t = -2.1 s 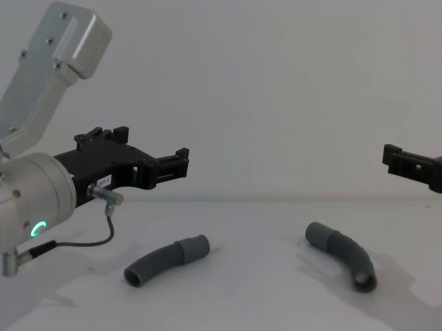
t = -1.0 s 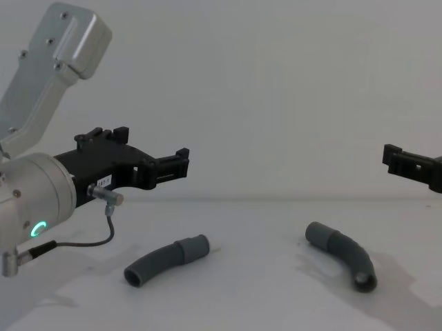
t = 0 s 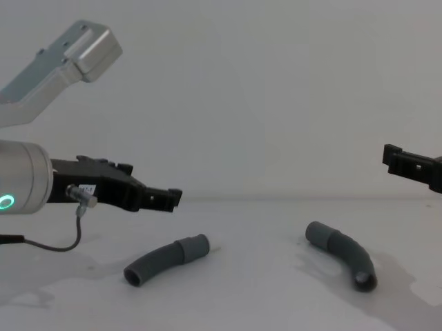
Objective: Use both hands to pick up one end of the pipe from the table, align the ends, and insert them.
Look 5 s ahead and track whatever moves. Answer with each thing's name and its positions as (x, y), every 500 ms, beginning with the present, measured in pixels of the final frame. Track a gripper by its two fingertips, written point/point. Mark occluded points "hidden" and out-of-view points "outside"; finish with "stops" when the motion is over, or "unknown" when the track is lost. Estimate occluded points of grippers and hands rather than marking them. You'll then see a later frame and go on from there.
robot's left gripper: (132, 171)/(178, 197) (142, 193)/(180, 221) (148, 203)/(184, 230) (150, 218)/(187, 244) (150, 225)/(187, 249) (156, 228)/(193, 252) (157, 235)/(196, 257) (164, 239)/(190, 254) (169, 243)/(183, 251) stops
robot's right gripper: (387, 153)/outside (387, 153)/outside (387, 153)/outside (387, 153)/outside (387, 153)/outside (387, 153)/outside (387, 153)/outside (387, 153)/outside (387, 153)/outside (381, 156)/outside (358, 194)/(412, 178)

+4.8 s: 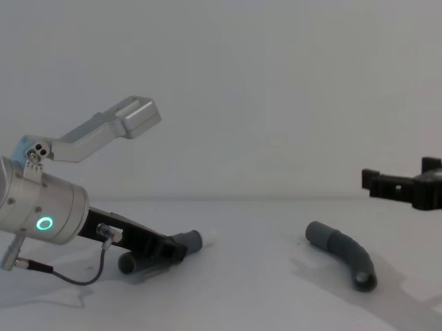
gray corrugated hose with white connector: (166, 249) (166, 249) (166, 249) (166, 249) (166, 249) (166, 249) (166, 249) (166, 249) (166, 249) (169, 241) (178, 200)
gray corrugated hose with socket: (344, 252) (344, 252) (344, 252) (344, 252) (344, 252) (344, 252) (340, 252) (333, 254) (328, 254) (325, 242) (322, 189)
robot's left gripper: (169, 243)/(183, 251) (169, 243)/(183, 251) (169, 243)/(183, 251) (169, 243)/(183, 251) (169, 243)/(183, 251) (169, 243)/(183, 251) (169, 243)/(183, 251) (169, 243)/(183, 251) (169, 243)/(183, 251) (173, 234)/(187, 243) (181, 192)/(194, 202)
robot's right gripper: (366, 176)/(424, 162) (346, 219)/(395, 201) (336, 232)/(382, 213) (324, 241)/(369, 223) (312, 249)/(357, 231) (306, 257)/(351, 239) (304, 262)/(348, 245) (312, 259)/(338, 249) (319, 257)/(333, 252) (318, 245)/(331, 239) (314, 192)/(327, 187)

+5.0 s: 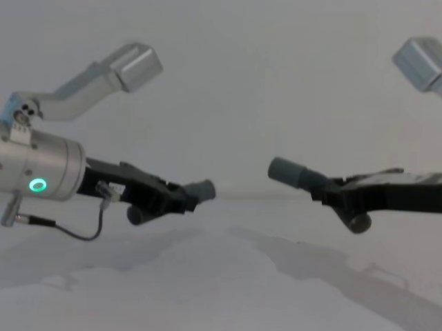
gray corrugated hose with white connector: (178, 200) (175, 170) (175, 148) (184, 150) (190, 154) (194, 157) stops
gray corrugated hose with socket: (322, 189) (334, 185) (345, 184) (347, 183) (344, 177) (341, 167) (340, 165) (341, 166) (342, 167) (343, 170) (344, 172)
robot's left gripper: (181, 192)/(194, 202) (179, 155)/(189, 167) (179, 138)/(188, 150) (193, 141)/(200, 154) (197, 147)/(203, 160) (201, 150)/(207, 163) (205, 148)/(210, 161) (203, 145)/(208, 158) (196, 147)/(202, 160) (198, 147)/(203, 161) (201, 147)/(207, 161)
robot's right gripper: (314, 192)/(327, 187) (323, 179)/(334, 171) (337, 188)/(345, 178) (339, 186)/(346, 175) (337, 181)/(344, 170) (332, 170)/(339, 159) (330, 167)/(338, 155) (330, 170)/(337, 159) (332, 171)/(339, 160) (333, 173)/(340, 162) (334, 177)/(340, 166)

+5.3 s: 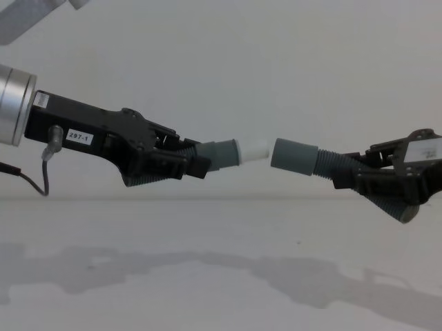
gray corrugated hose with white connector: (195, 159) (200, 161) (204, 161) (203, 160) (201, 159) (203, 160) (208, 160) (215, 160) (220, 161) (219, 163) (217, 164)
gray corrugated hose with socket: (345, 173) (349, 173) (352, 177) (354, 181) (355, 182) (356, 182) (356, 181) (357, 179) (359, 177) stops
robot's left gripper: (202, 150)/(208, 164) (206, 154)/(212, 168) (214, 152)/(220, 166) (211, 151)/(217, 165) (208, 151)/(214, 165) (209, 151)/(215, 165) (216, 152)/(222, 165) (224, 153)/(230, 167) (228, 152)/(233, 166) (227, 155)/(231, 169) (225, 157)/(229, 171)

